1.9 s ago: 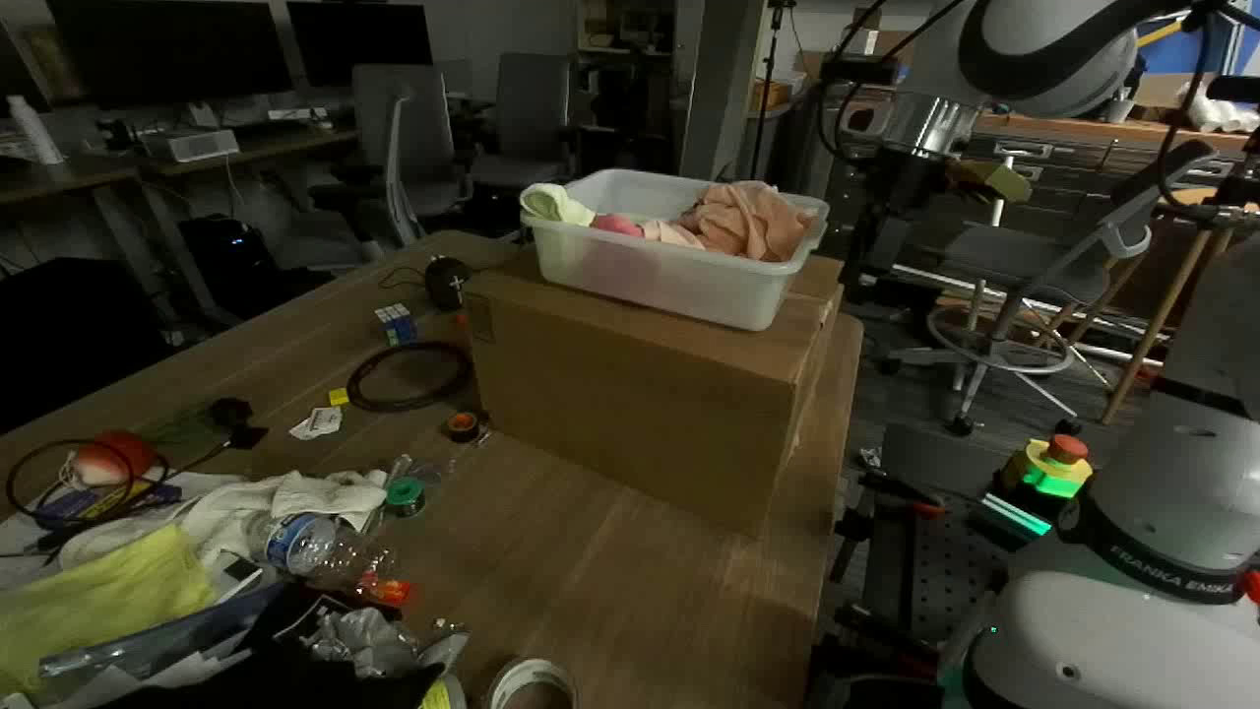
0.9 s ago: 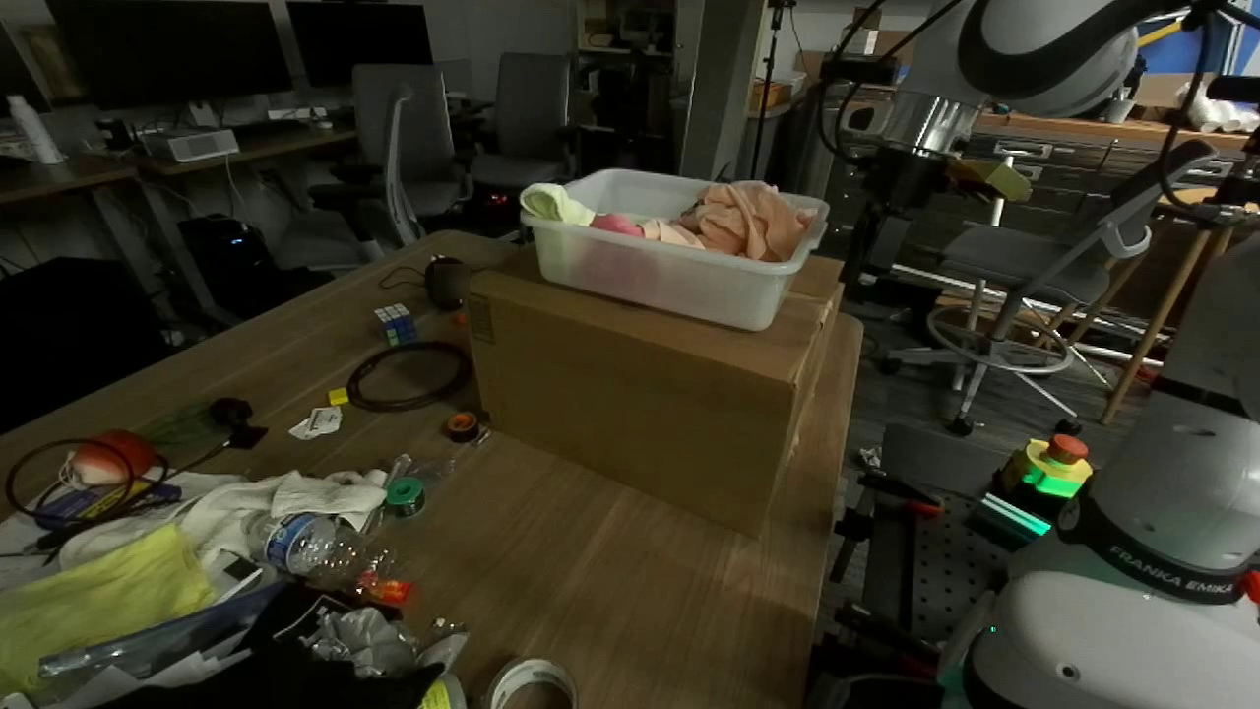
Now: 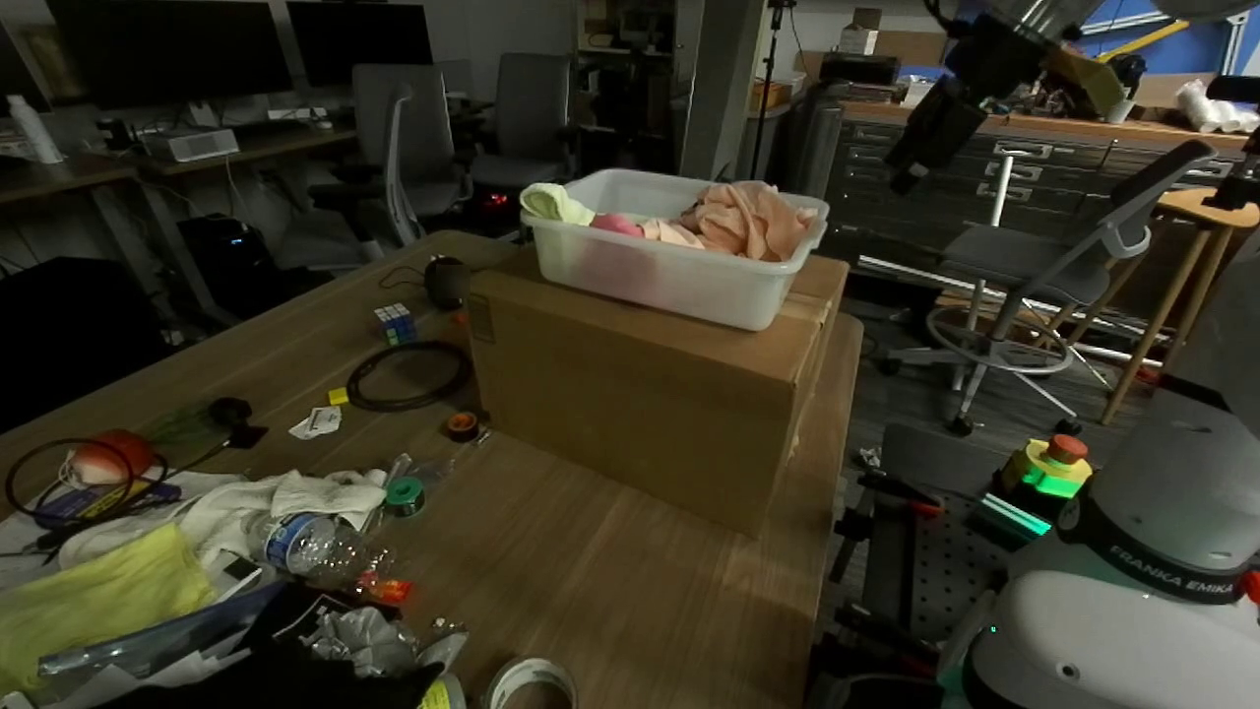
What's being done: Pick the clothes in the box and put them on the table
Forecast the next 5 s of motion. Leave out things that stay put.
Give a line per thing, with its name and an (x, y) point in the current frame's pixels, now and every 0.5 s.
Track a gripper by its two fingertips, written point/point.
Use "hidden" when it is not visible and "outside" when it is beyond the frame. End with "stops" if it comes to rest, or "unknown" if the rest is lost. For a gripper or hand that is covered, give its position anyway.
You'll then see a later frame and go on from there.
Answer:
gripper: (889, 168)/(894, 193) (867, 122)/(884, 155) (803, 97)/(818, 130) (734, 88)/(735, 121) (714, 121)/(704, 151) (742, 164)/(726, 197) (752, 189)/(735, 221) (754, 204)/(737, 236) (752, 214)/(739, 239) (746, 220)/(742, 226) (746, 203)/(745, 205)

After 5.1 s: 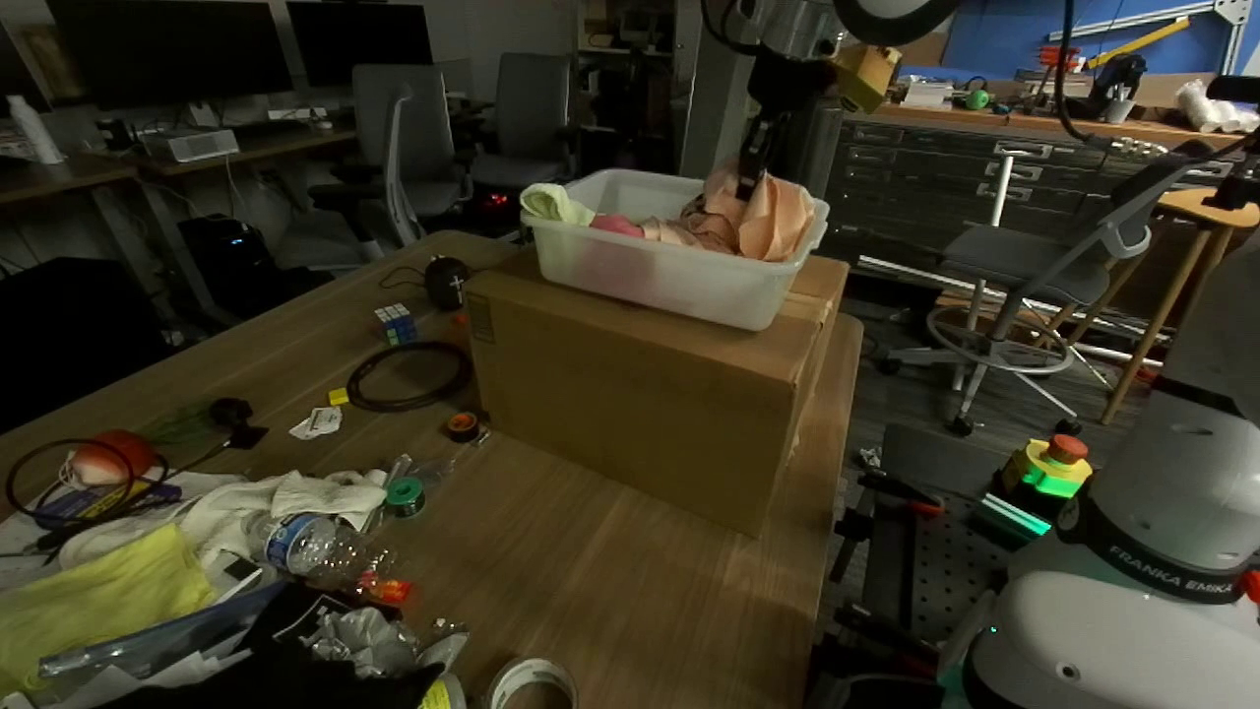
peach shirt: (736, 223) (732, 188) (728, 154) (724, 120) (706, 102) (694, 126) (695, 225) (672, 407) (649, 588) (646, 613) (646, 613)
gripper: (746, 194)/(745, 196) (739, 137)/(737, 140) (728, 65)/(726, 67) outside outside outside (688, 27)/(691, 33) (653, 116)/(670, 148) (662, 67)/(688, 133) (675, 78)/(683, 134) (698, 153)/(693, 197)

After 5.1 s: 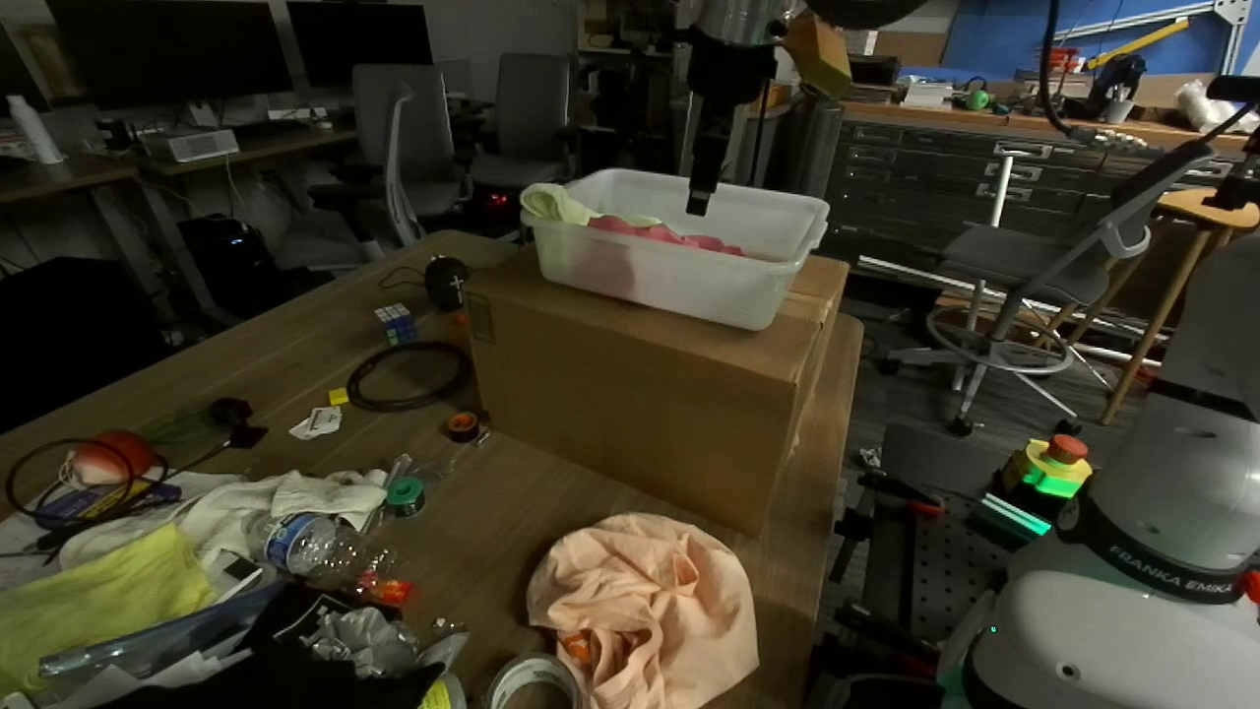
pink cloth: (654, 246) (654, 246) (654, 246) (654, 246) (654, 246) (654, 246) (655, 245) (659, 243) (661, 242) (656, 233) (661, 201)
gripper: (703, 166)/(696, 208) (708, 193)/(695, 229) (714, 200)/(697, 231) (715, 214)/(695, 240) (712, 229)/(693, 255) (697, 233)/(679, 260) (693, 234)/(677, 263) (692, 245)/(678, 269) (686, 258)/(681, 266) (673, 242)/(672, 244) (671, 162)/(669, 164)

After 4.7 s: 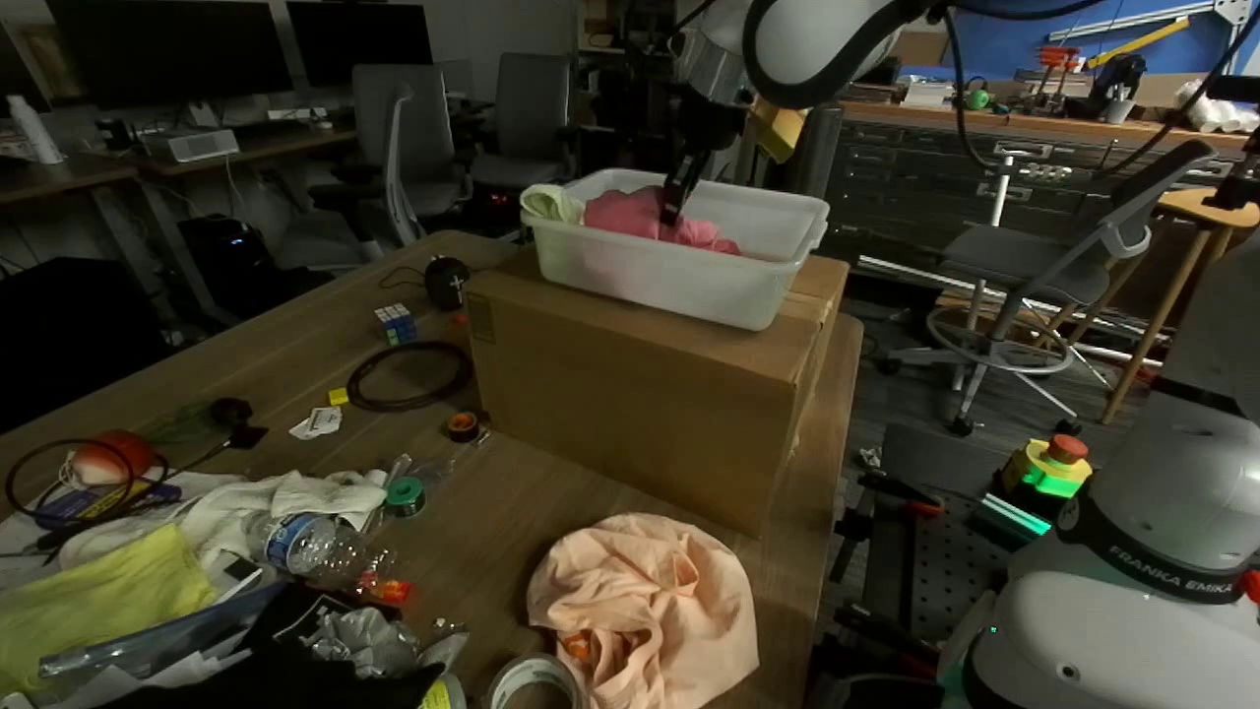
pink cloth: (654, 228) (665, 188) (675, 122) (690, 74) (670, 113) (616, 182) (588, 348) (561, 514) (551, 569) stops
gripper: (669, 219)/(668, 221) (675, 136)/(674, 137) (694, 6)/(692, 7) outside outside (615, 34)/(614, 38) (592, 99)/(592, 104) (605, 124)/(611, 162) (640, 114)/(651, 184) (660, 88)/(661, 150) (656, 109)/(655, 161)

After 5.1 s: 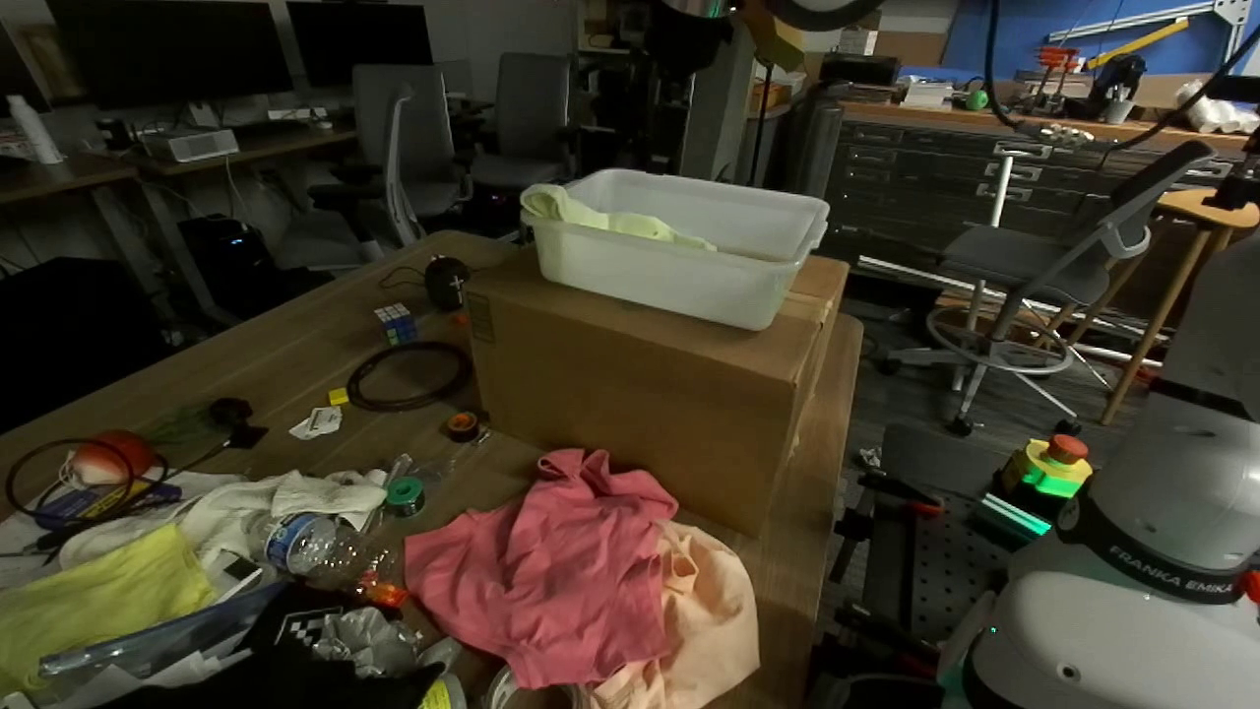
light green towel: (604, 230) (604, 230) (604, 230) (604, 231) (604, 232) (604, 234) (604, 236) (604, 236) (604, 236) (613, 230) (628, 202)
gripper: (656, 115)/(655, 166) (652, 160)/(652, 198) (652, 190)/(652, 219) (652, 210)/(653, 236) (652, 228)/(653, 251) (652, 240)/(654, 260) (653, 254)/(657, 275) (652, 258)/(654, 275) (649, 263)/(649, 269) (642, 247)/(642, 247) (657, 176)/(657, 176)

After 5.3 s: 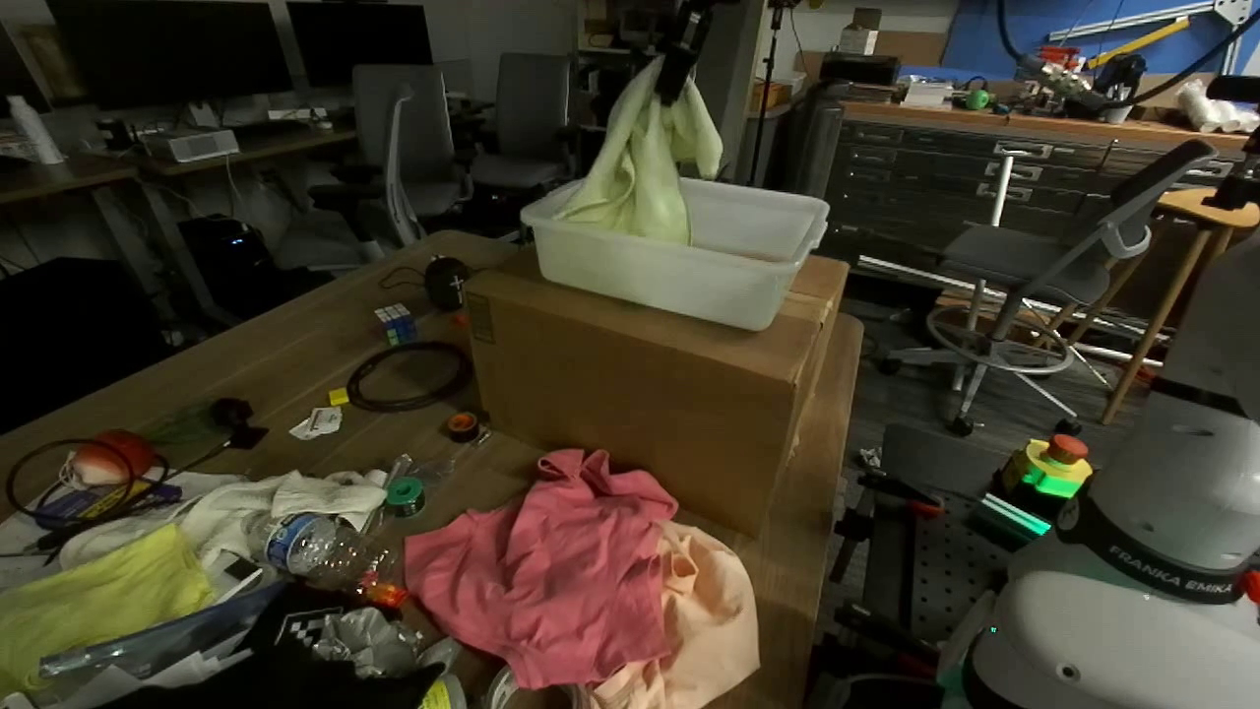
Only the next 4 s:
light green towel: (640, 165) (627, 165) (613, 164) (600, 258) (587, 512) (579, 559) stops
gripper: (662, 107)/(662, 107) outside outside (602, 39)/(602, 42) (600, 77)/(610, 116) (646, 87)/(661, 149) (769, 127)/(781, 174) (831, 144)/(844, 170) (848, 134)/(862, 150)

